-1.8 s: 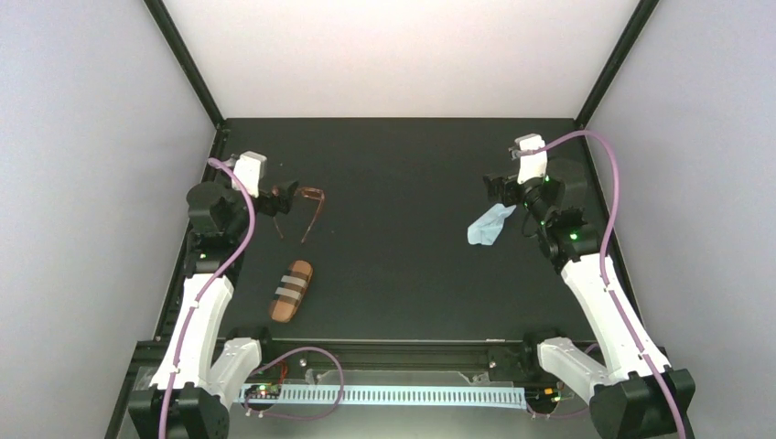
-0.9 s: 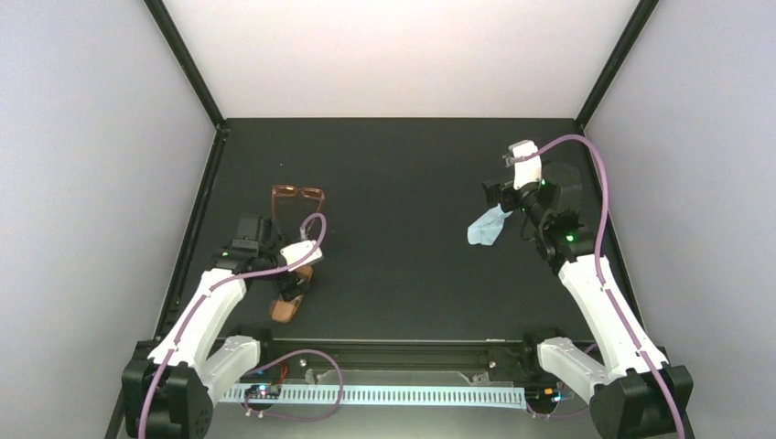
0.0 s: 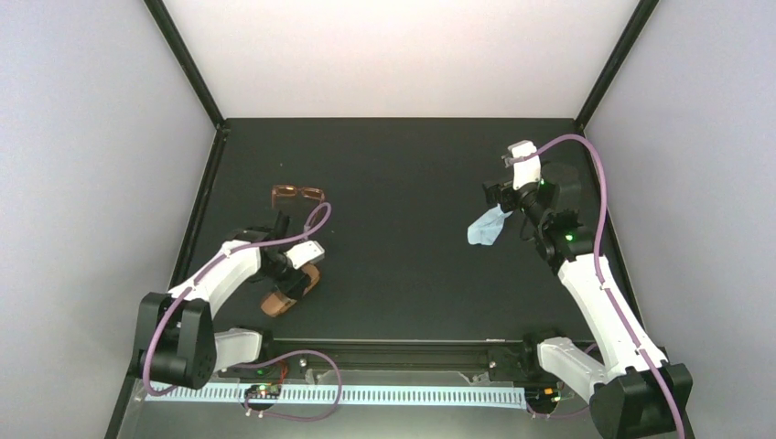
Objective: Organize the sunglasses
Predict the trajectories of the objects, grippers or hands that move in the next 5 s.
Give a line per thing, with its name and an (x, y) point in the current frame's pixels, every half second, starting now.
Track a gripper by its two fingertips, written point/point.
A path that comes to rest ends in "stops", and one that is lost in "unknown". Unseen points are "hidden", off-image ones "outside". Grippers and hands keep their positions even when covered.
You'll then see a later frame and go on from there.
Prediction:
brown plaid glasses case: (291, 291) (320, 272) (324, 271) (324, 275) (326, 277) (348, 258) (386, 233) (411, 221) (413, 225) stops
left gripper: (306, 287)/(291, 300) (344, 260)/(329, 271) (338, 271)/(319, 283) (330, 278)/(313, 293) (331, 275)/(319, 292) (348, 255)/(344, 273) (386, 228)/(385, 247) (410, 215)/(411, 237) (411, 218)/(413, 240) stops
right gripper: (483, 184)/(489, 205) (477, 190)/(485, 213) (474, 193)/(484, 215) (473, 195)/(484, 216) (472, 196)/(483, 218) (465, 198)/(477, 219) (442, 195)/(443, 223) (429, 196)/(423, 227) (430, 199)/(422, 231) (431, 203)/(422, 234) (432, 206)/(423, 235)

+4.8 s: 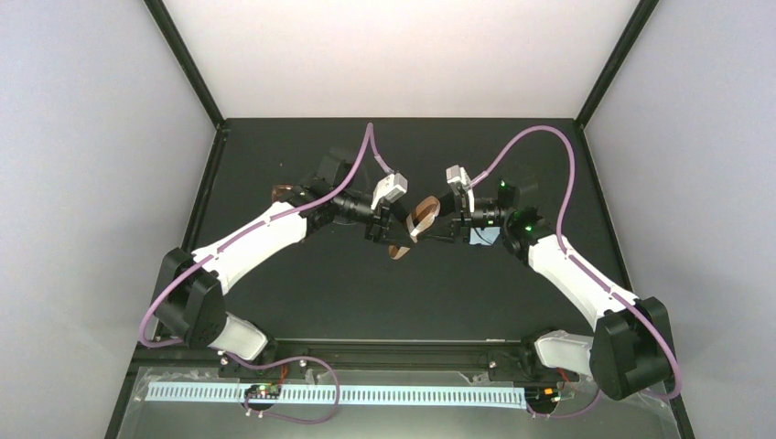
brown plaid glasses case: (413, 228) (414, 229) (415, 231) (417, 225) (418, 215) (417, 226) (418, 234) (419, 239) (420, 244) (421, 243) (421, 231)
left gripper: (411, 222)/(413, 245) (411, 223)/(413, 246) (411, 225)/(412, 248) (410, 223)/(409, 241) (407, 218)/(405, 227) (408, 228)/(409, 240) (411, 234)/(412, 249) (414, 237)/(413, 255) (414, 241)/(411, 261) (414, 240)/(412, 262) (415, 233)/(416, 253)
right gripper: (432, 206)/(423, 235) (432, 207)/(423, 237) (432, 210)/(423, 239) (432, 209)/(422, 234) (429, 205)/(420, 223) (431, 210)/(421, 235) (433, 216)/(423, 243) (435, 222)/(425, 249) (437, 228)/(428, 255) (438, 230)/(430, 253) (436, 222)/(427, 244)

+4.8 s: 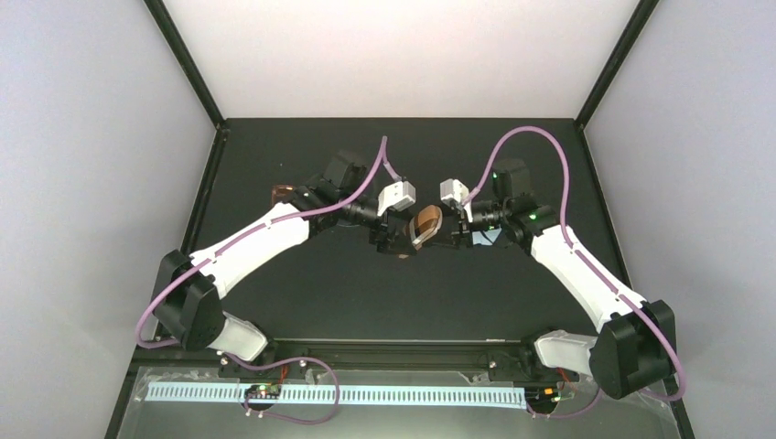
right gripper: (436, 222)/(427, 244) (436, 222)/(427, 245) (435, 220)/(426, 244) (434, 217)/(425, 244) (435, 218)/(425, 243) (436, 221)/(427, 247) (434, 217)/(424, 241) (436, 224)/(427, 246) (443, 235)/(434, 255) (449, 239)/(443, 254) (454, 237)/(450, 252)

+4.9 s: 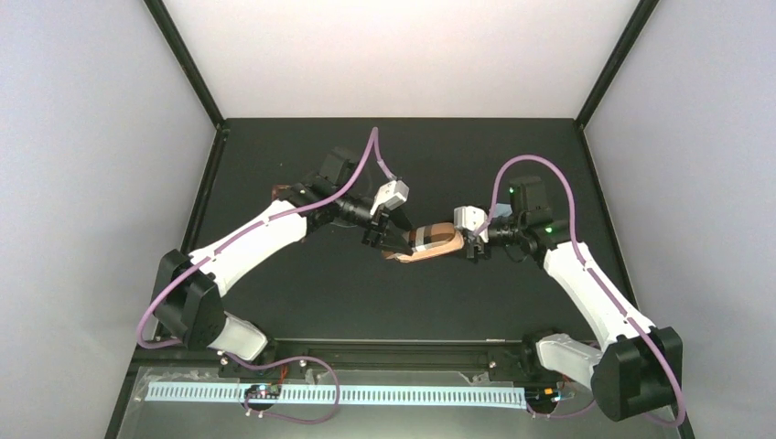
brown plaid glasses case: (423, 243) (422, 243) (423, 252) (423, 261) (423, 263) (422, 259) (419, 253) (416, 247) (414, 242) stops
left gripper: (413, 229)/(412, 253) (415, 232)/(418, 251) (417, 240)/(420, 254) (419, 246)/(421, 257) (418, 246)/(420, 256) (407, 226)/(408, 234) (392, 208)/(392, 215) (377, 201)/(372, 210) (361, 194)/(353, 204) (342, 191)/(335, 202) (337, 191)/(329, 201)
right gripper: (453, 238)/(449, 253) (457, 236)/(452, 250) (453, 238)/(449, 249) (447, 242)/(445, 251) (445, 243)/(444, 251) (443, 236)/(443, 244) (438, 232)/(440, 239) (433, 232)/(434, 241) (428, 233)/(429, 242) (457, 211)/(462, 225) (481, 202)/(486, 218)

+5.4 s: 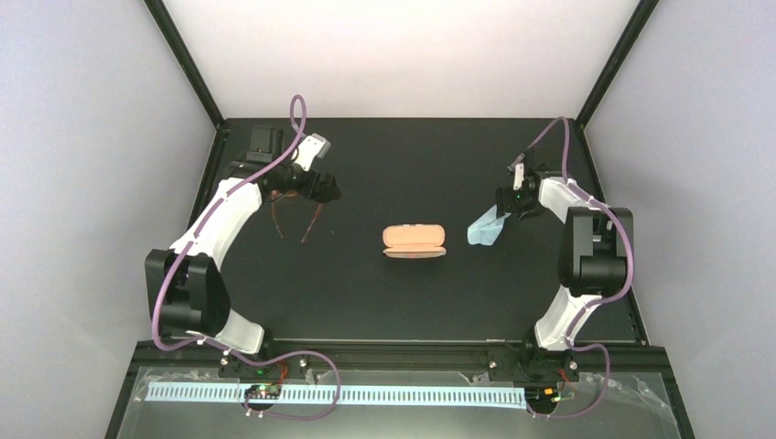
brown plaid glasses case: (413, 241) (413, 241) (413, 241) (413, 241) (413, 241) (413, 241) (414, 242) (415, 242) (419, 239) (416, 208) (416, 207)
light blue cleaning cloth: (489, 226) (488, 226) (491, 217) (456, 238) (395, 285) stops
left gripper: (339, 192)/(332, 201) (341, 192)/(333, 201) (341, 194)/(332, 203) (343, 196)/(333, 204) (345, 203)/(335, 210) (346, 219)/(335, 227) (347, 222)/(336, 230) (347, 223)/(336, 230) (347, 223)/(336, 230) (352, 228)/(342, 235) (364, 238)/(353, 244)
right gripper: (497, 204)/(500, 218) (501, 206)/(504, 216) (498, 198)/(503, 206) (469, 206)/(475, 213) (423, 241)/(430, 246) (421, 242)/(430, 247) (429, 230)/(436, 236) (431, 229)/(436, 236) (434, 225)/(439, 232) (431, 194)/(437, 201) (430, 194)/(436, 201)

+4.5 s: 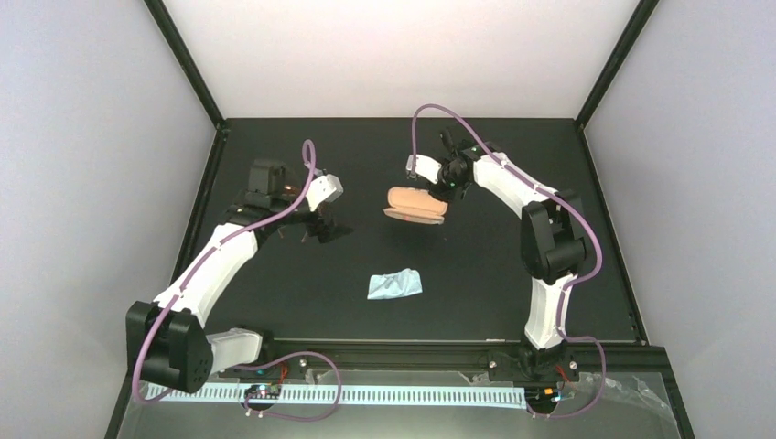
light blue cleaning cloth: (395, 285) (395, 285) (395, 285) (395, 285) (395, 285) (395, 286) (397, 284) (401, 278) (405, 272) (412, 273) (417, 277)
left gripper: (353, 228)/(342, 235) (365, 239)/(354, 245) (375, 252)/(364, 257) (368, 247)/(358, 252) (347, 226)/(338, 232) (347, 225)/(338, 232) (353, 230)/(343, 235) (367, 237)/(358, 243) (381, 245)/(372, 250) (395, 250)/(386, 255) (409, 257)/(400, 262)
right gripper: (430, 192)/(436, 199) (430, 194)/(436, 201) (433, 196)/(440, 204) (428, 225)/(436, 231) (411, 271)/(419, 275) (405, 275)/(411, 277) (408, 273)/(413, 275) (415, 264)/(419, 266) (421, 254)/(426, 258) (429, 264)/(434, 268) (438, 279)/(443, 283)

